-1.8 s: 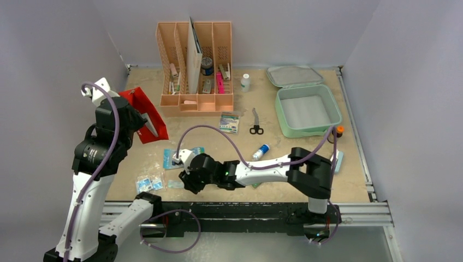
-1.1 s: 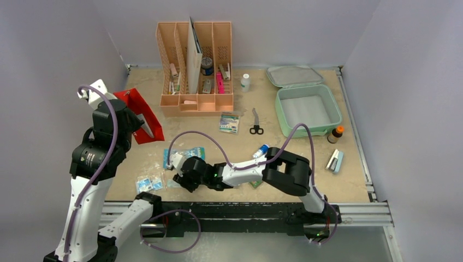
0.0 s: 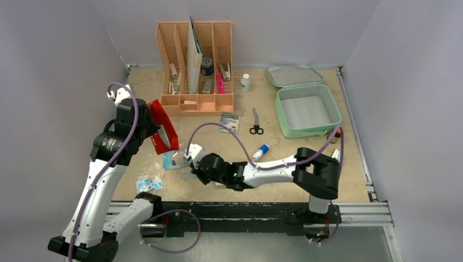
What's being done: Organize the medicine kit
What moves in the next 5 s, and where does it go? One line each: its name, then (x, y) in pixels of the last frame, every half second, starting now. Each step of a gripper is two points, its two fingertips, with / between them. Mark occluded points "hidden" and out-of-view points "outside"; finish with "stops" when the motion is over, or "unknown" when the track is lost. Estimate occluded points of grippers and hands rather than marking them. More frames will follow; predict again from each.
red first aid pouch: (161, 127) (167, 130) (161, 128) (156, 127) (156, 128) (161, 132) (170, 140) (177, 140) (185, 139) (191, 140) (195, 141)
pale blue bandage packet: (190, 175) (200, 175) (200, 175) (200, 175) (199, 175) (199, 176) (206, 171) (214, 156) (212, 143) (201, 135) (196, 138)
robot's left gripper: (153, 122)/(153, 122) (160, 125)/(160, 125) (149, 121)/(150, 120) (143, 120)/(144, 120) (147, 121)/(148, 120) (152, 126)/(153, 126) (163, 134)/(164, 134) (172, 135)/(173, 135) (179, 133)/(180, 133) (185, 134)/(185, 133) (189, 135)/(190, 134)
robot's right gripper: (195, 171)/(195, 171) (209, 158)/(209, 158) (198, 167)/(202, 162) (201, 177)/(206, 170) (201, 177)/(203, 175) (203, 177)/(203, 177) (210, 171)/(210, 171) (218, 158)/(218, 158) (217, 144)/(217, 144) (204, 138)/(204, 138) (201, 142)/(201, 142)

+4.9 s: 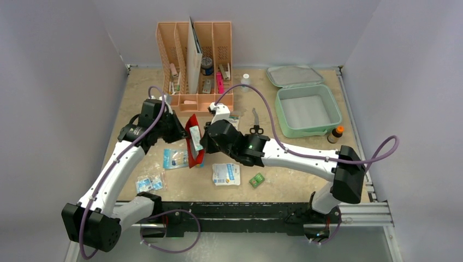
red first aid pouch: (195, 141) (195, 142) (196, 142) (198, 142) (201, 139) (207, 134) (222, 146) (226, 155) (231, 155) (229, 152) (226, 149)
robot's left gripper: (188, 135)/(189, 134) (190, 135)/(191, 135) (190, 135)/(191, 135) (191, 136)/(192, 135) (195, 131)/(195, 131) (197, 130)/(199, 129) (201, 126)/(206, 130) (209, 142)/(209, 153) (211, 144)/(209, 158) (213, 143)/(211, 151) (213, 142)/(213, 143)
robot's right gripper: (200, 141)/(200, 141) (202, 142)/(202, 142) (198, 147)/(201, 146) (197, 142)/(209, 139) (199, 148)/(204, 147) (214, 141)/(214, 141) (231, 151)/(231, 151) (239, 158)/(239, 158) (244, 157)/(244, 157) (243, 159)/(243, 159) (241, 154)/(244, 145)

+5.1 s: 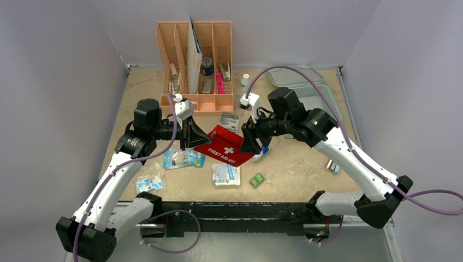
red first aid pouch: (225, 146) (220, 135) (215, 125) (216, 126) (216, 126) (216, 129) (216, 132) (212, 136) (208, 140) stops
robot's left gripper: (212, 139)/(213, 140) (206, 124)/(207, 125) (205, 122)/(205, 123) (206, 123)/(206, 123) stops
robot's right gripper: (240, 149)/(246, 138) (224, 122)/(233, 120) (205, 118)/(213, 119) (201, 117)/(206, 118) (204, 117)/(204, 117) (209, 121)/(209, 121) (208, 127)/(208, 127) (208, 129)/(208, 129) (212, 130)/(212, 130) (218, 126)/(222, 126) (215, 131)/(221, 127)

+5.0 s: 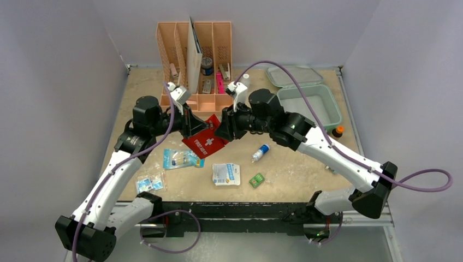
red first aid pouch: (207, 138) (207, 134) (208, 131) (210, 132) (212, 133) (213, 135) (216, 137) (210, 138) stops
robot's right gripper: (215, 132)/(220, 127) (207, 131)/(213, 128) (210, 127)/(213, 126) (210, 123)/(214, 122) (211, 122)/(211, 122) (214, 121)/(214, 121) (215, 127)/(215, 127) (210, 126)/(210, 126) (210, 126)/(210, 126) (212, 130)/(212, 130) (218, 134)/(218, 134)

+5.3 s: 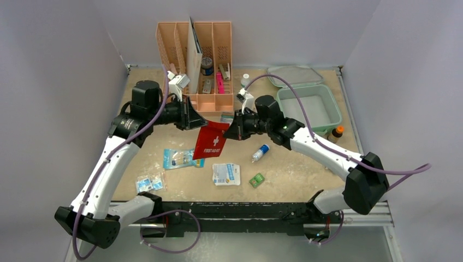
red first aid pouch: (211, 140) (216, 140) (213, 135) (210, 131) (211, 128) (211, 128) (215, 128) (249, 109) (294, 100) (310, 99) hidden
robot's left gripper: (207, 121)/(208, 122) (204, 122)/(204, 122) (205, 121)/(206, 122) (208, 116)/(209, 116) (205, 111)/(206, 111) (206, 110)/(206, 110) (203, 112)/(207, 110) (196, 114)/(208, 115) (188, 127)/(206, 130) (188, 133)/(205, 136) (186, 132)/(204, 136)
robot's right gripper: (224, 135)/(224, 135) (239, 133)/(239, 133) (245, 128)/(245, 128) (238, 124)/(246, 124) (207, 128)/(220, 125) (201, 130)/(212, 126) (213, 130)/(213, 130) (248, 110)/(248, 110) (295, 94)/(295, 94) (310, 92)/(310, 92) (309, 99)/(309, 99)

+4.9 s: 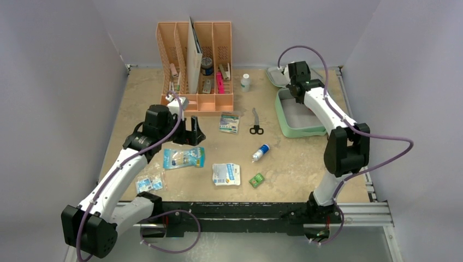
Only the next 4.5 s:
robot's right gripper: (308, 96)/(308, 96) (310, 97)/(310, 97) (301, 106)/(307, 103) (295, 109)/(305, 104) (291, 115)/(302, 110) (294, 112)/(301, 108) (300, 107)/(307, 104) (291, 105)/(306, 102) (285, 113)/(300, 110) (289, 112)/(298, 110)

